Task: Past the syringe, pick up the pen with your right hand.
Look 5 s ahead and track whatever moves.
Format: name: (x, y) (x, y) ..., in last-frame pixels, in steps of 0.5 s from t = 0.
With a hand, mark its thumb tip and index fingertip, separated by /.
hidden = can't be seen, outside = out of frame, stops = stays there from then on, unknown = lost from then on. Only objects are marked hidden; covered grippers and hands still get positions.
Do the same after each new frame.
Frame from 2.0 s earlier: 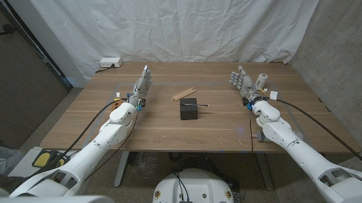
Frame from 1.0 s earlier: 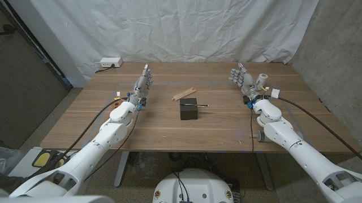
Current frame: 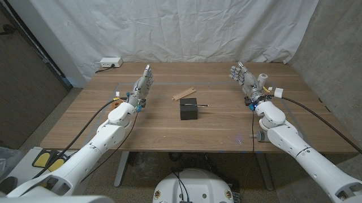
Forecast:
right robot hand: (239, 63)/(232, 67) (239, 62)/(232, 66) (240, 63)/(233, 66) (239, 66)/(234, 66) (237, 68)/(236, 65) (236, 69)/(237, 64) (235, 72)/(239, 64) (233, 74)/(240, 64) (234, 75)/(238, 66) (232, 76)/(237, 68) (227, 80)/(232, 72)

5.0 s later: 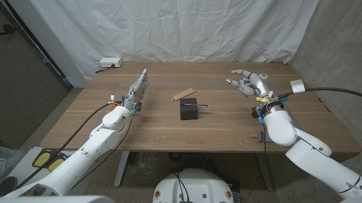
right robot hand: (227, 80)/(232, 72) (223, 84)/(228, 76) (221, 88)/(226, 78) (219, 91)/(224, 80) (218, 97)/(222, 84) (215, 99)/(217, 86) (211, 101)/(212, 88) (208, 103)/(207, 90) (206, 104)/(205, 92) (204, 105)/(204, 95) (202, 105)/(204, 97)

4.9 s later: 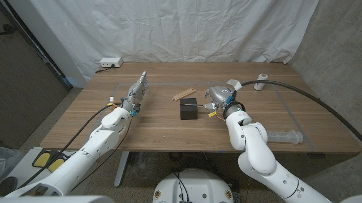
right robot hand: (203, 105)/(204, 96) (201, 105)/(203, 97) (200, 107)/(201, 99) (200, 107)/(201, 99) (200, 108)/(202, 99) (200, 108)/(201, 100) (199, 108)/(201, 101) (199, 108)/(202, 102) stops

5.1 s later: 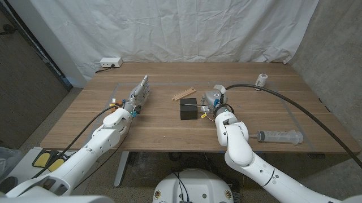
thin black pen: (194, 105) (194, 104) (194, 104) (195, 104) (195, 104) (194, 104) (193, 103) (192, 102) (190, 99) (188, 95) (186, 90)
right robot hand: (201, 108)/(203, 104) (200, 107)/(202, 104) (200, 108)/(201, 105) (200, 108)/(201, 105) (200, 107)/(201, 105) (200, 107)/(201, 105) (200, 106)/(200, 104) (199, 104)/(199, 102) (198, 101)/(199, 99) (196, 98)/(197, 95) (194, 92)/(194, 90)

